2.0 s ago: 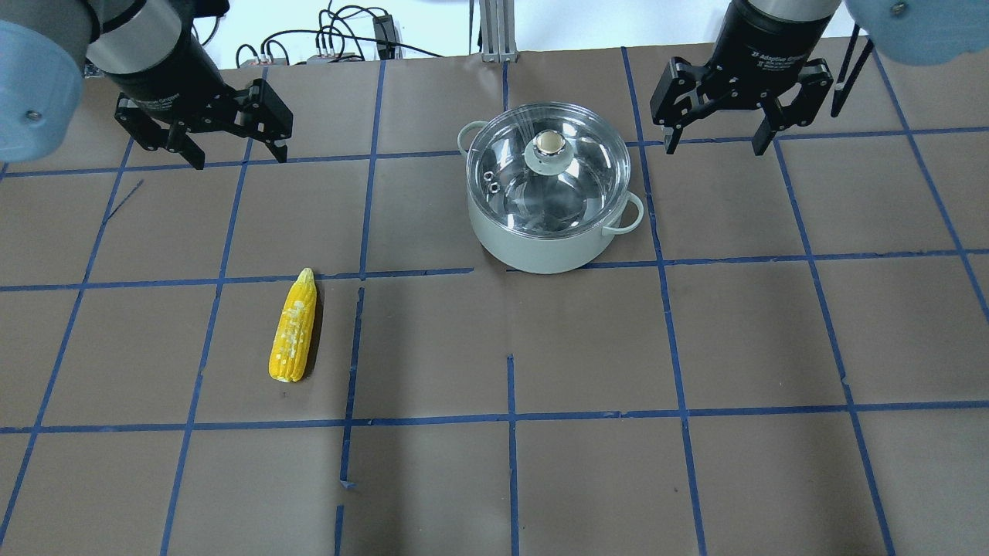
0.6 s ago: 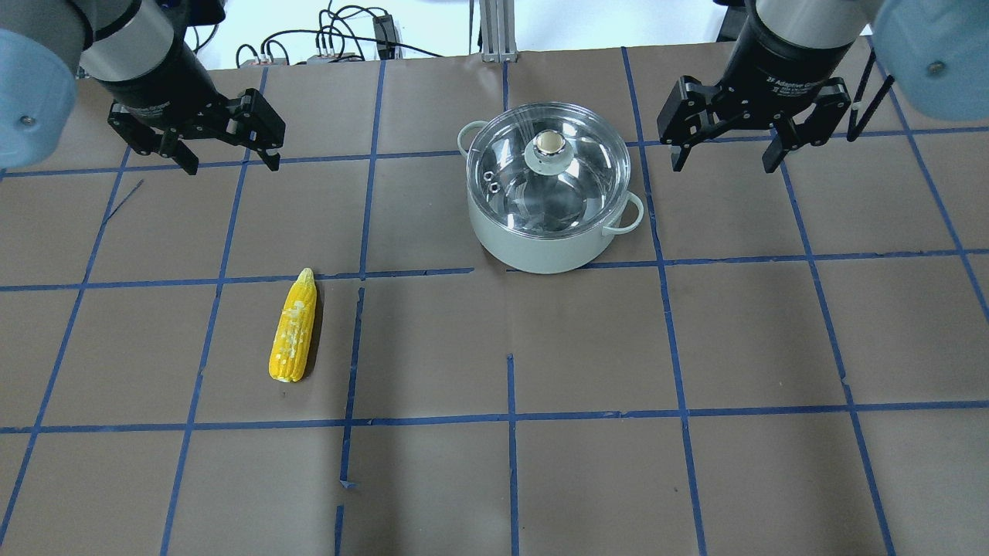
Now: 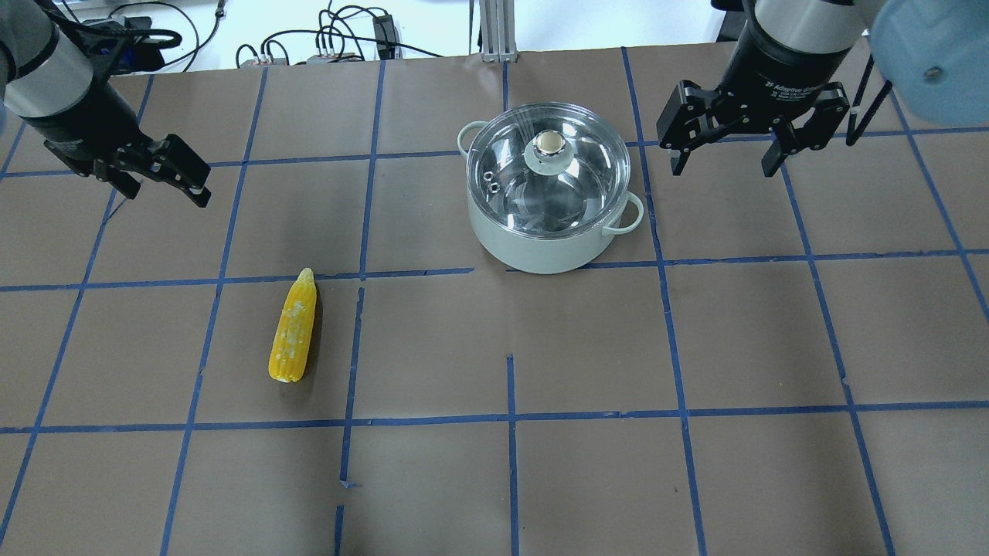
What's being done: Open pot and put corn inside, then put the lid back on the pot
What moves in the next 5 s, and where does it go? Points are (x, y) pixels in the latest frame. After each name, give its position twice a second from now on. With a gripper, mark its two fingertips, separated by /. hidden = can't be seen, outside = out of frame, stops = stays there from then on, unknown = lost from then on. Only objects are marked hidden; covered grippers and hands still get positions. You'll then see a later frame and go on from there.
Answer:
yellow corn cob: (294, 326) (294, 326) (294, 326) (294, 326) (294, 326) (294, 326) (293, 326) (292, 326) (283, 316) (256, 281) (251, 260)
robot's left gripper: (138, 191)/(204, 199) (164, 212)/(226, 216) (212, 243)/(272, 240) (240, 285)/(298, 279) (254, 313)/(310, 305) (258, 324)/(313, 316) (264, 328)/(318, 321) (270, 325)/(313, 320) (279, 316)/(296, 314) (250, 274)/(261, 272) (244, 242)/(256, 239)
robot's right gripper: (678, 169)/(761, 170) (678, 169)/(761, 171) (678, 170)/(761, 172) (678, 170)/(761, 172) (682, 169)/(767, 171) (678, 163)/(762, 166) (664, 128)/(744, 130) (614, 116)/(688, 113) (558, 116)/(627, 109) (529, 133)/(592, 124) (517, 137)/(578, 128)

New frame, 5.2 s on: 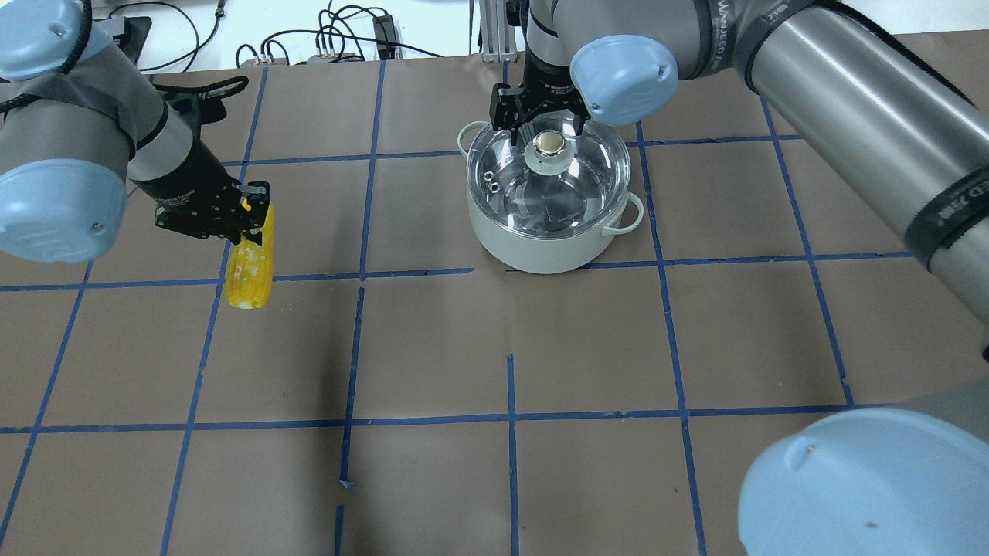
yellow corn cob: (252, 255) (252, 257) (255, 262) (257, 262) (263, 250) (269, 237) (318, 221) (403, 184) (457, 162) (501, 145) (525, 144)
glass pot lid: (549, 168) (548, 168) (546, 168) (545, 168) (555, 154) (564, 140) (636, 112) (689, 102) (700, 106) (705, 112) (709, 129)
robot's left gripper: (245, 242)/(257, 240) (246, 244)/(258, 242) (249, 250)/(261, 248) (251, 250)/(262, 248) (250, 241)/(261, 239) (256, 227)/(267, 224) (298, 207)/(309, 203) (387, 172)/(398, 167) (475, 134)/(485, 128) (505, 124)/(514, 118) (510, 131)/(519, 126)
robot's right gripper: (516, 139)/(576, 130) (518, 144)/(571, 137) (525, 146)/(564, 140) (530, 147)/(562, 142) (531, 134)/(564, 129) (543, 109)/(578, 105) (620, 72)/(659, 70) (677, 60)/(721, 59) (682, 65)/(725, 64) (687, 67)/(731, 66) (695, 84)/(741, 83)

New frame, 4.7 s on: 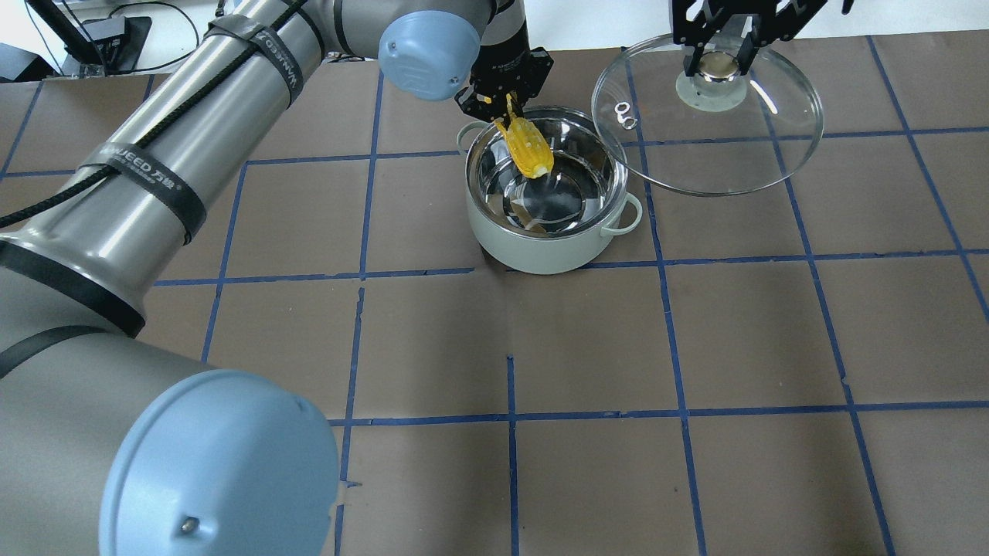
yellow corn cob: (522, 137) (527, 150) (532, 163) (534, 174) (533, 183) (532, 191) stops
glass pot lid: (708, 114) (710, 143) (713, 172) (714, 188) (715, 187) (713, 186) (695, 182) (677, 177) (661, 173) (651, 171) (648, 171)
robot's left gripper: (507, 125)/(516, 120) (515, 138)/(524, 133) (517, 146)/(529, 139) (502, 156)/(546, 131) (477, 137)/(531, 111) (366, 98)/(429, 80) (261, 133)/(329, 121) (223, 167)/(294, 157) (219, 182)/(291, 172) (216, 170)/(288, 159) (216, 168)/(289, 158)
robot's right gripper: (691, 72)/(736, 70) (696, 104)/(742, 103) (694, 135)/(739, 134) (697, 149)/(743, 148) (698, 148)/(744, 147) (697, 147)/(743, 146) (690, 139)/(736, 138) (663, 137)/(707, 137) (649, 138)/(692, 138) (637, 136)/(680, 136) (639, 136)/(682, 136)

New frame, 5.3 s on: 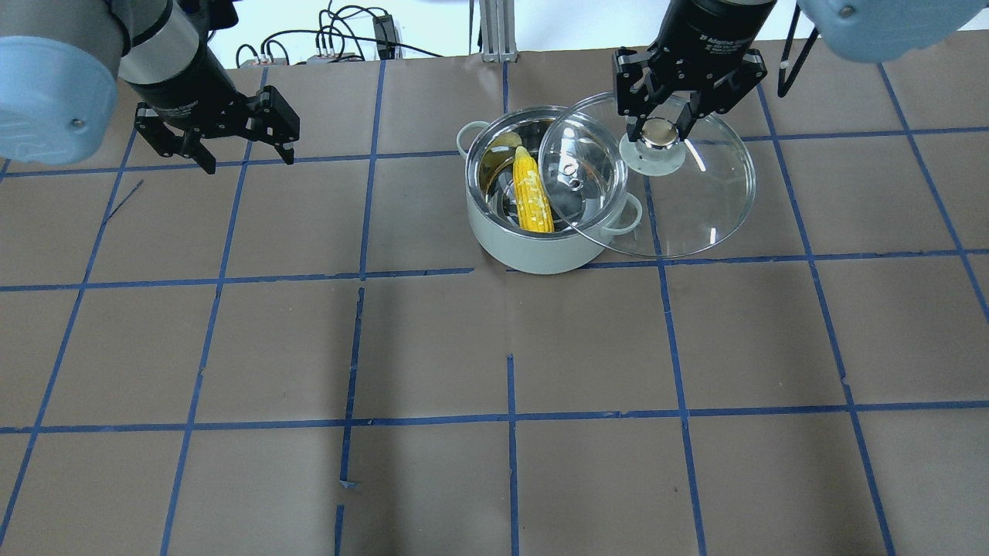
glass pot lid: (646, 170) (612, 169) (598, 175) (586, 172) (578, 151) (568, 147) (557, 151) (550, 161) (544, 167) stops
robot's right gripper: (633, 136)/(675, 135) (595, 136)/(634, 134) (581, 143)/(617, 141) (570, 153)/(605, 149) (564, 121)/(599, 117) (556, 116)/(590, 111) (543, 125)/(576, 119) (533, 135)/(566, 129) (528, 141)/(561, 134) stops

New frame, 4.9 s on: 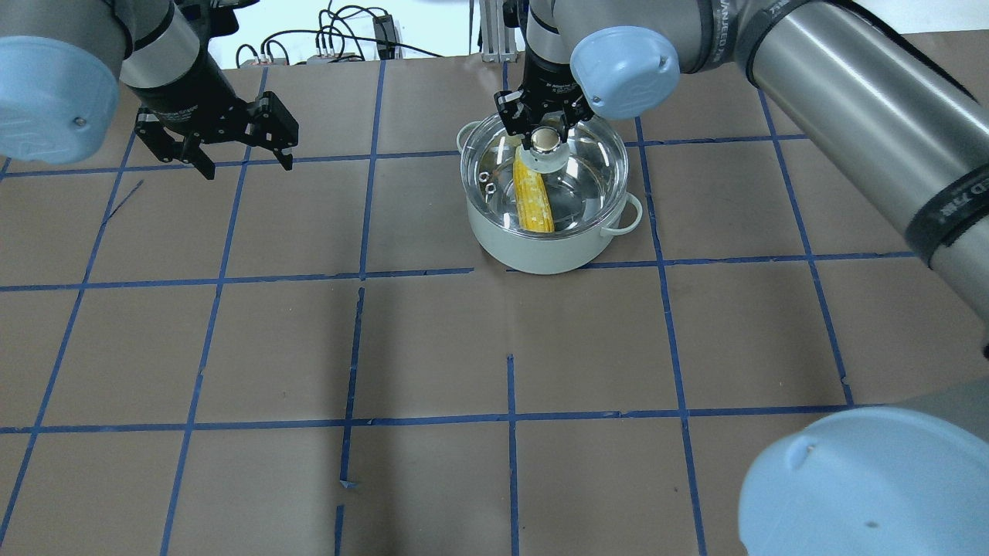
robot's right gripper: (529, 143)/(561, 138) (519, 141)/(574, 131) (517, 134)/(578, 123) (537, 107)/(602, 98) (603, 84)/(675, 80) (629, 92)/(705, 90) (639, 122)/(718, 118) (640, 146)/(718, 140) (638, 142)/(717, 136) (637, 143)/(716, 137) (637, 155)/(714, 148)

